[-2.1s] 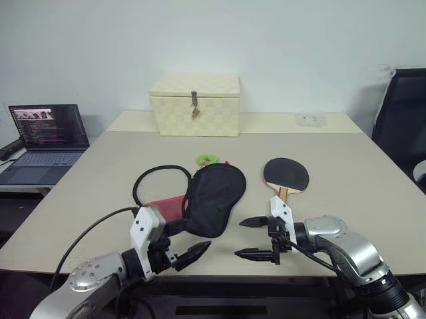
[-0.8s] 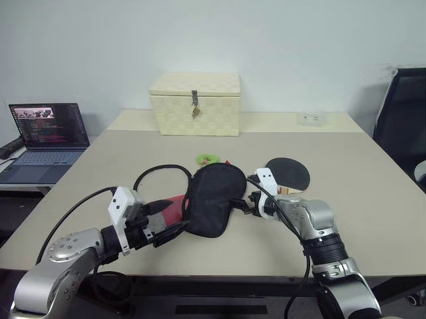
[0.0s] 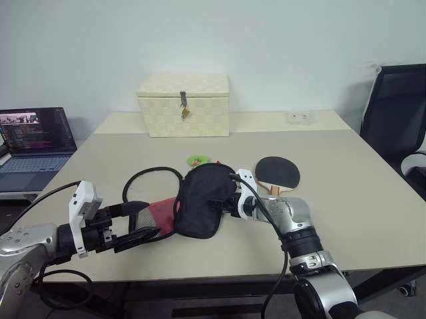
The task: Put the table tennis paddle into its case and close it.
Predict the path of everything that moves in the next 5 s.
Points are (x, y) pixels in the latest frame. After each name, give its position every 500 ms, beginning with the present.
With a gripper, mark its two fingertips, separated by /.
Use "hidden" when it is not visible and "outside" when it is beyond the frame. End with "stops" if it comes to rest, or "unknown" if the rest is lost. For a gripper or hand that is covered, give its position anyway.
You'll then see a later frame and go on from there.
table tennis paddle: (277, 178) (277, 178) (277, 178) (277, 178) (278, 178) (279, 178) (279, 177) (279, 177) (283, 170) (286, 149) (239, 162)
black and red paddle case: (181, 201) (181, 196) (193, 184) (203, 180) (205, 182) (207, 184) (207, 184) (207, 184) (204, 186) (197, 186) (200, 186)
green plush zipper charm: (198, 161) (196, 159) (197, 158) (202, 156) (203, 156) (204, 155) (204, 155) (205, 155) (205, 155) (198, 154) (201, 154)
left gripper: (150, 204)/(162, 229) (149, 202)/(162, 226) (156, 194)/(168, 219) (161, 192)/(173, 216) (163, 192)/(175, 215) (166, 191)/(178, 215) (169, 189)/(180, 212) (170, 189)/(180, 212) (169, 189)/(179, 213) (163, 191)/(174, 214) (145, 198)/(157, 221)
right gripper: (214, 201)/(208, 202) (217, 189)/(214, 191) (230, 176)/(228, 178) (240, 174)/(238, 175) (258, 174)/(252, 180) (275, 174)/(265, 184) (282, 184)/(268, 191) (282, 191)/(269, 194) (285, 186)/(277, 186) (288, 168)/(281, 168) (248, 180)/(241, 181)

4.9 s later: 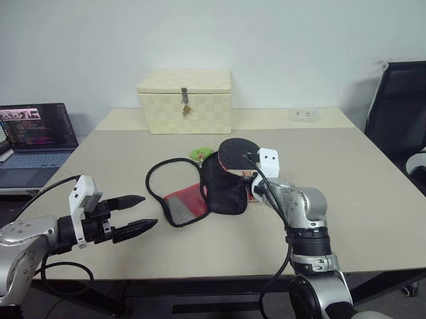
table tennis paddle: (241, 161) (232, 164) (222, 166) (225, 173) (228, 173) (230, 173) (232, 173) (232, 173) (227, 173) stops
black and red paddle case: (200, 186) (199, 186) (197, 186) (197, 186) (200, 185) (202, 185) (207, 182) (218, 179) (226, 180) stops
left gripper: (146, 198)/(158, 221) (141, 199)/(154, 222) (135, 199)/(149, 222) (139, 199)/(152, 223) (136, 197)/(152, 217) (134, 201)/(132, 203) (160, 190)/(159, 192) (199, 169)/(198, 171) (201, 171)/(201, 173) (162, 205)/(162, 207) (162, 206)/(162, 208)
right gripper: (250, 180)/(243, 181) (240, 182)/(233, 183) (230, 183)/(223, 184) (232, 187)/(224, 189) (208, 160)/(190, 179) (246, 163)/(230, 182) (247, 158)/(232, 180) (261, 154)/(245, 171) (271, 161)/(252, 171) (260, 179)/(243, 183) (244, 182)/(234, 188)

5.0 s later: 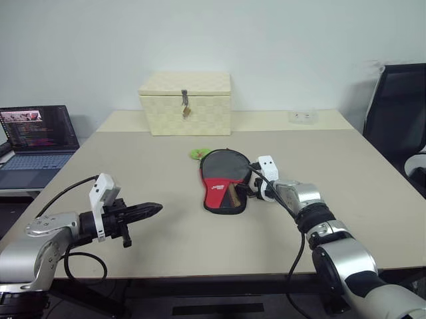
table tennis paddle: (227, 173) (218, 173) (210, 184) (214, 214) (212, 217) (212, 217) (214, 217) (215, 217) (216, 217) stops
black and red paddle case: (226, 181) (217, 181) (208, 193) (212, 227) (210, 231) (210, 232) (212, 231) (213, 231) (214, 231) stops
green plush zipper charm: (201, 154) (193, 155) (189, 160) (182, 182) (180, 184) (180, 184) (182, 183) (184, 183) (186, 181) (195, 175) (205, 169)
left gripper: (162, 206)/(162, 208) (162, 203)/(162, 205) (175, 217)/(175, 219) (187, 231)/(187, 233) (187, 230)/(187, 232) (182, 220)/(182, 222) (184, 206)/(186, 209) (186, 192)/(191, 197) (191, 184)/(194, 188) (199, 177)/(201, 180) (207, 170)/(208, 173)
right gripper: (244, 182)/(234, 188) (230, 187)/(226, 189) (222, 199)/(219, 201) (226, 233)/(224, 235) (225, 239)/(223, 241) (242, 201)/(225, 221) (231, 200)/(215, 219) (221, 198)/(205, 218) (212, 197)/(196, 217) (213, 203)/(199, 222) (213, 208)/(201, 227)

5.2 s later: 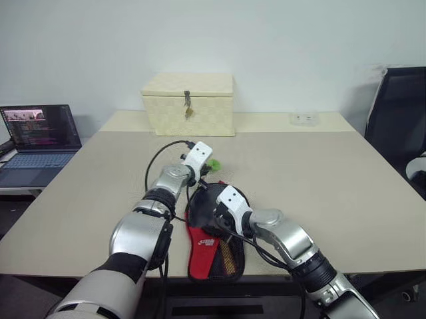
table tennis paddle: (220, 217) (222, 217) (221, 217) (220, 217) (220, 217) (220, 217) (221, 218) (224, 218) (230, 222) (235, 225) (235, 226)
black and red paddle case: (217, 231) (220, 231) (219, 231) (218, 232) (218, 232) (218, 232) (218, 232) (222, 231) (226, 235) (231, 239) (231, 240)
green plush zipper charm: (209, 166) (240, 169) (259, 186) (266, 196) (262, 193) (262, 193) (263, 192) (274, 189) (277, 231) (280, 273) (265, 294)
left gripper: (210, 167)/(211, 169) (238, 171)/(240, 173) (259, 189)/(261, 191) (260, 186)/(267, 195) (234, 176)/(244, 194) (218, 197)/(224, 215) (222, 197)/(229, 215) (228, 199)/(236, 218) (235, 198)/(243, 218) (242, 196)/(249, 217) (239, 197)/(247, 218)
right gripper: (214, 211)/(202, 229) (217, 218)/(205, 235) (216, 219)/(203, 237) (217, 218)/(203, 237) (233, 211)/(219, 232) (260, 198)/(246, 215) (268, 190)/(259, 200) (276, 191)/(274, 195) (278, 233)/(276, 240) (280, 276)/(278, 284) (273, 272)/(270, 284)

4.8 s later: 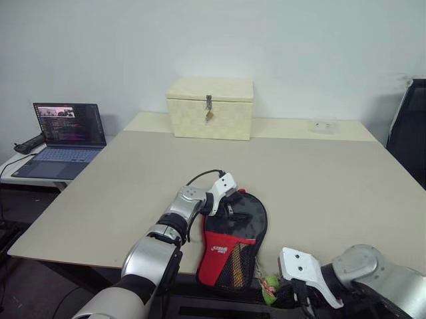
table tennis paddle: (236, 227) (232, 225) (230, 225) (229, 225) (220, 219) (218, 211) (220, 209) (225, 209) stops
black and red paddle case: (232, 241) (228, 239) (226, 239) (225, 239) (216, 233) (216, 227) (218, 224) (224, 224) stops
green plush zipper charm: (275, 290) (251, 298) (253, 292) (252, 290) (244, 290) (253, 278) (254, 273) (259, 274) (259, 274) (259, 275) (264, 275)
left gripper: (243, 196)/(250, 217) (234, 198)/(242, 218) (212, 202)/(220, 222) (194, 205)/(202, 226) (189, 204)/(199, 227) (189, 204)/(198, 227) (193, 203)/(201, 227) (214, 199)/(219, 223) (230, 200)/(234, 223) stops
right gripper: (275, 292)/(272, 303) (270, 241)/(268, 257) (260, 213)/(258, 224) (252, 200)/(249, 207) (238, 189)/(236, 193) (234, 184)/(232, 187) (234, 183)/(232, 186) (244, 146)/(224, 161) (267, 207)/(254, 229) (266, 249)/(259, 281) (268, 254)/(264, 274)

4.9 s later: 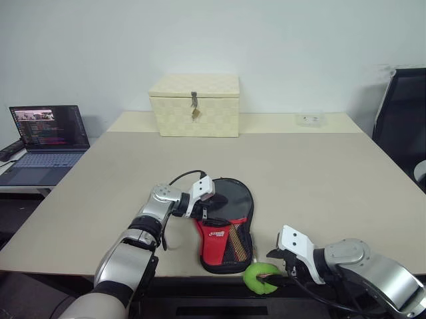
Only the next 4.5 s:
green plush zipper charm: (262, 278) (275, 261) (276, 266) (280, 269) (282, 269) (282, 271) (291, 274) (272, 279) (253, 284) (250, 286)
left gripper: (228, 200)/(232, 223) (227, 202)/(230, 225) (227, 203)/(230, 226) (228, 203)/(231, 226) (229, 203)/(232, 227) (228, 203)/(232, 227) (230, 203)/(233, 227) (226, 203)/(230, 226) (223, 203)/(227, 226) (214, 203)/(219, 226)
right gripper: (266, 255)/(261, 278) (276, 248)/(275, 256) (279, 260)/(279, 264) (276, 276)/(276, 280) (281, 247)/(280, 267) (277, 251)/(278, 268) (289, 261)/(288, 268) (280, 247)/(279, 263) (271, 233)/(269, 259) (260, 207)/(254, 235)

